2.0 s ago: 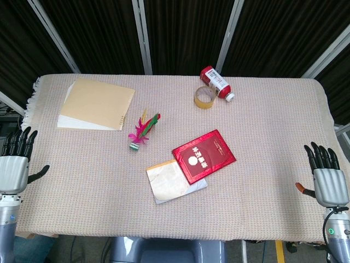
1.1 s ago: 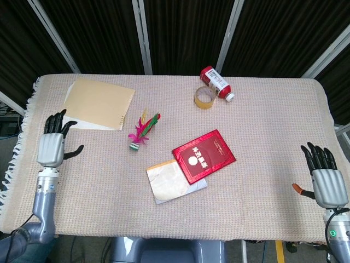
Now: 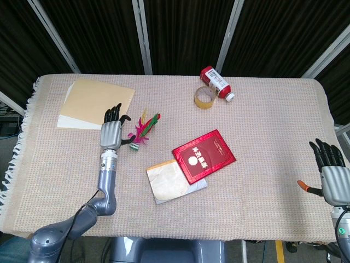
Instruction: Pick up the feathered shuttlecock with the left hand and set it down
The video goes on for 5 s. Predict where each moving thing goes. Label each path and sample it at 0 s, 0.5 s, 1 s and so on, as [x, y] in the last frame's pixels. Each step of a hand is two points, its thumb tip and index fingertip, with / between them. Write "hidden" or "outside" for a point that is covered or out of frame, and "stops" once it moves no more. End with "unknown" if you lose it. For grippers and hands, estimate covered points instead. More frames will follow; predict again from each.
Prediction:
colorful feathered shuttlecock: [143, 131] [151, 131] [148, 131] [150, 133] [153, 134] [150, 144] [124, 154] [113, 156] [114, 155] [128, 152] [150, 150]
left robot hand: [135, 136]/[130, 119] [149, 142]/[145, 124] [145, 142]/[139, 125] [151, 145]/[144, 128] [147, 146]/[146, 133] [146, 151]/[148, 139] [129, 158]/[129, 149] [120, 163]/[119, 153] [122, 162]/[118, 140] [138, 156]/[134, 124] [162, 155]/[164, 118]
right robot hand: [299, 181]/[310, 142] [296, 184]/[306, 144] [299, 182]/[310, 143] [297, 182]/[307, 144] [294, 183]/[304, 144] [291, 185]/[298, 145] [289, 185]/[295, 146] [287, 186]/[292, 147] [286, 186]/[290, 148] [284, 187]/[288, 148] [283, 187]/[286, 149]

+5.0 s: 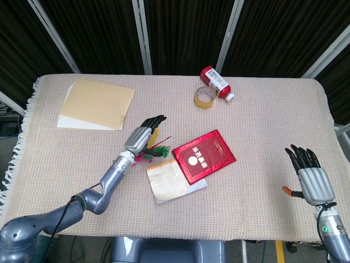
colorful feathered shuttlecock: [150, 150] [165, 155] [167, 151] [167, 151] [167, 151] [168, 151] [167, 150] [156, 149] [130, 156] [110, 164] [99, 169]
left robot hand: [162, 155]/[164, 118] [160, 172]/[165, 132] [150, 162]/[153, 130] [143, 172]/[144, 136] [157, 159]/[153, 129] [179, 158]/[178, 131] [172, 156]/[173, 145] [164, 153]/[162, 146] [136, 161]/[136, 153] [116, 169]/[116, 161] [105, 175]/[105, 168]
right robot hand: [283, 187]/[286, 149] [281, 189]/[283, 151] [280, 190]/[282, 151] [282, 190]/[284, 151] [284, 188]/[288, 150] [284, 188]/[287, 149] [283, 188]/[285, 149] [279, 189]/[280, 151] [278, 190]/[278, 152] [277, 191]/[276, 153] [275, 193]/[273, 155]

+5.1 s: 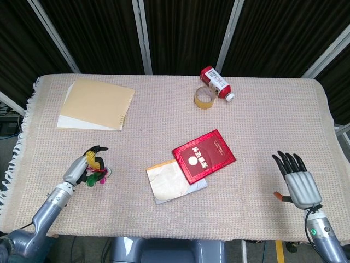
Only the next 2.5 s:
colorful feathered shuttlecock: [97, 170] [114, 164] [131, 158] [135, 157] stops
left robot hand: [102, 176]/[102, 169] [120, 169]/[119, 162] [144, 159]/[142, 125] [142, 161]/[143, 124] [79, 205]/[80, 170] [89, 202]/[100, 168]
right robot hand: [275, 193]/[273, 155] [276, 192]/[274, 155] [277, 192]/[276, 154] [278, 192]/[278, 153] [286, 191]/[289, 152] [286, 192]/[288, 153]

